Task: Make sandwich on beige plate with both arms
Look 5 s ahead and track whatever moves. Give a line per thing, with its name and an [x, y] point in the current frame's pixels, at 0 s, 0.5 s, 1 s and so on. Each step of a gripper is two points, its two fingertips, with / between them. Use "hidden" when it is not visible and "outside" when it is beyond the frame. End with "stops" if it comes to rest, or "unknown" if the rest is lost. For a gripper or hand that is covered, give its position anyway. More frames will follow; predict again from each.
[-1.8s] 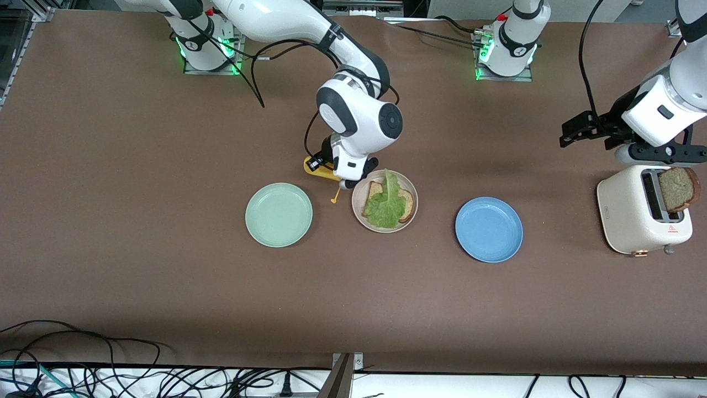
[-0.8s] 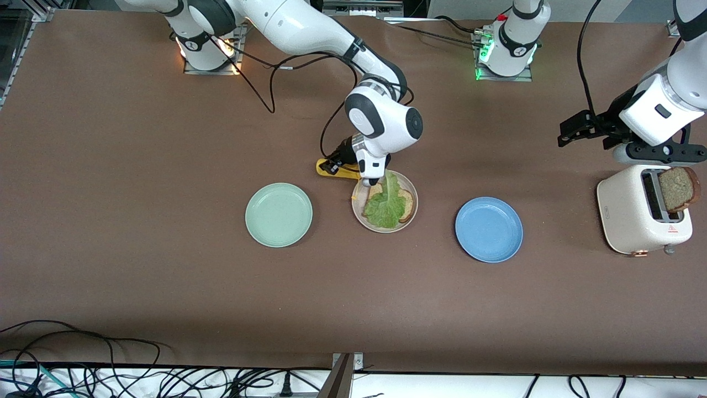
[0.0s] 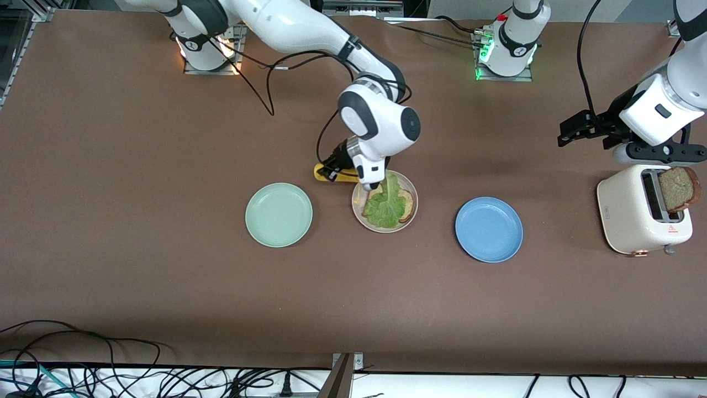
yellow mustard bottle: [337, 174] [317, 194] [260, 193] [218, 196] [197, 203] [199, 206] [197, 208] [192, 214] [193, 220] [196, 224] [205, 224]
robot's right gripper: [319, 172]/[324, 165] [291, 181]/[298, 172] [235, 185]/[243, 176] [196, 198]/[202, 187] [193, 210]/[198, 201] [195, 213]/[200, 203] [190, 215]/[195, 205] [190, 223]/[195, 213] [186, 227]/[191, 217] [195, 233]/[200, 223] [208, 234]/[212, 225]

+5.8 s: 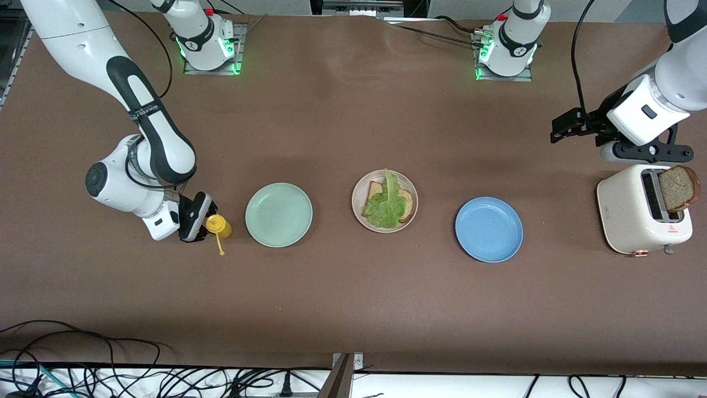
robot's left gripper: [553, 139]/[595, 143] [553, 139]/[595, 143] [554, 139]/[595, 143] [554, 139]/[595, 143] [553, 139]/[595, 143] [554, 139]/[595, 143] [554, 139]/[595, 143] [553, 139]/[595, 143] [550, 138]/[592, 142] [549, 138]/[592, 142] [539, 136]/[584, 142]
robot's right gripper: [215, 233]/[220, 222] [202, 238]/[214, 210] [185, 230]/[200, 202] [165, 221]/[186, 196] [145, 204]/[174, 190] [151, 162]/[189, 163] [121, 137]/[160, 142] [87, 130]/[128, 134] [67, 116]/[110, 122] [74, 115]/[116, 119] [72, 113]/[114, 118]

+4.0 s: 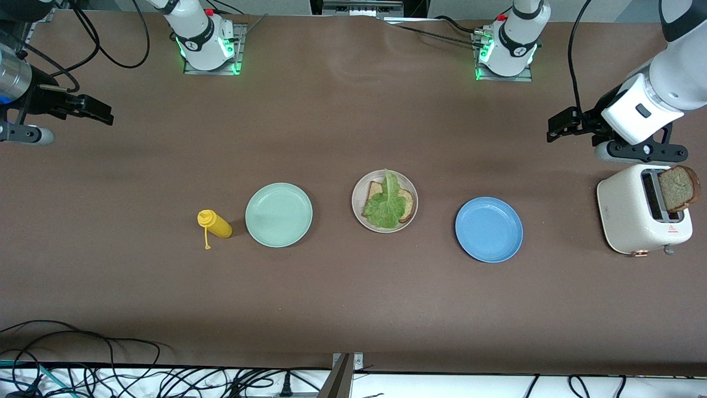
slice of brown bread: [678, 189] [678, 189] [678, 189] [678, 189] [678, 189] [678, 189] [678, 189] [682, 190] [681, 187] [614, 186] [513, 186]
robot's left gripper: [550, 138]/[591, 142] [549, 138]/[592, 142] [539, 136]/[584, 142] [576, 157]/[618, 158] [645, 164]/[689, 163] [680, 176]/outside [673, 181]/[705, 185] [683, 186]/[689, 186] outside [630, 177]/[633, 179] [507, 177]/[509, 179]
robot's right gripper: [67, 116]/[110, 121] [74, 115]/[116, 119] [72, 113]/[114, 117] [79, 118]/[121, 122] [78, 120]/[120, 124] [78, 120]/[121, 125] [80, 123]/[122, 127] [82, 127]/[124, 131] [86, 135]/[128, 139] [86, 138]/[127, 142] [74, 140]/[115, 145]

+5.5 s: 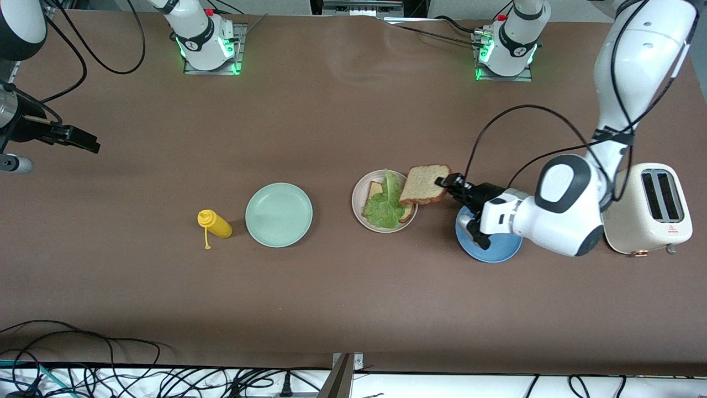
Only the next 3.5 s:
slice of brown bread: [425, 185] [401, 189] [379, 193] stops
robot's left gripper: [436, 181]/[437, 183] [387, 187]/[389, 188] [391, 190]/[393, 192] [402, 196]/[414, 205] [425, 194]/[445, 211] [461, 179]/[490, 198] [518, 165]/[558, 181] [569, 152]/[617, 163]
robot's right gripper: [55, 140]/[96, 148] [57, 138]/[97, 146] [61, 147]/[101, 155] [71, 152]/[112, 158] [69, 153]/[110, 159] [88, 154]/[127, 157] stops

